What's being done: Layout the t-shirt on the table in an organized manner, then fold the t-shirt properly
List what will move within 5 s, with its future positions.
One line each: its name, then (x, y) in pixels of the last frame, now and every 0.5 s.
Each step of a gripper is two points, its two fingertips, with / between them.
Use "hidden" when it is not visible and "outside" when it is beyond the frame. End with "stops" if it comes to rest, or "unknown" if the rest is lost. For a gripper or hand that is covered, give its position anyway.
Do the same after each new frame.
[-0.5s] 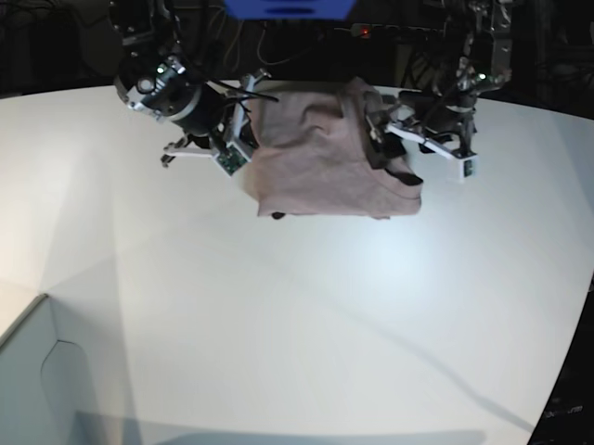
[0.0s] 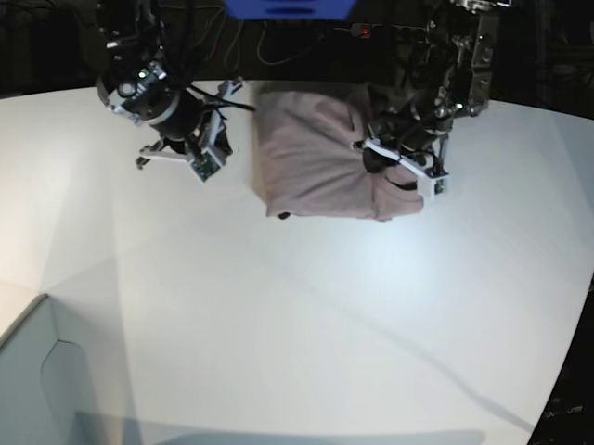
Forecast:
mauve t-shirt: (331, 160) (307, 171) (282, 182) (263, 190) stops
robot's left gripper: (383, 164)/(373, 166) (331, 213)/(325, 210) (273, 237)/(270, 230) (260, 262)/(248, 226) (387, 329)/(361, 295) (537, 232)/(503, 223) (446, 220)/(410, 213) (364, 203)/(329, 200) (349, 226)/(315, 224) (314, 238)/(313, 238) (318, 279)/(317, 279)
robot's right gripper: (229, 152)/(228, 153) (187, 158)/(185, 159) (142, 148)/(140, 148) (137, 158)/(135, 158) (192, 183)/(190, 183) (232, 164)/(230, 165) (233, 128)/(231, 129) (226, 131)/(224, 131) stops

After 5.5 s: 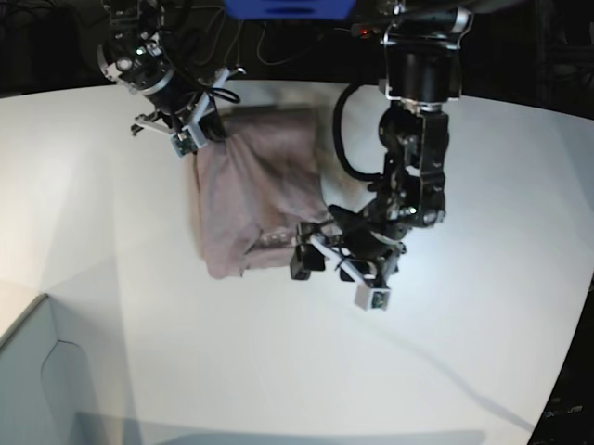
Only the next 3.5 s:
robot's left gripper: (344, 275)/(302, 273) (489, 211)/(461, 218) (517, 92)/(517, 92) (460, 15)/(460, 15) (418, 11)/(417, 11) (408, 13)/(408, 13) (403, 14)/(403, 14) (400, 9)/(400, 9)
robot's right gripper: (221, 135)/(219, 136) (166, 154)/(165, 154) (147, 91)/(146, 92) (184, 7)/(183, 8) outside (138, 11)/(137, 11) (157, 20)/(156, 20) (188, 19)/(187, 19)

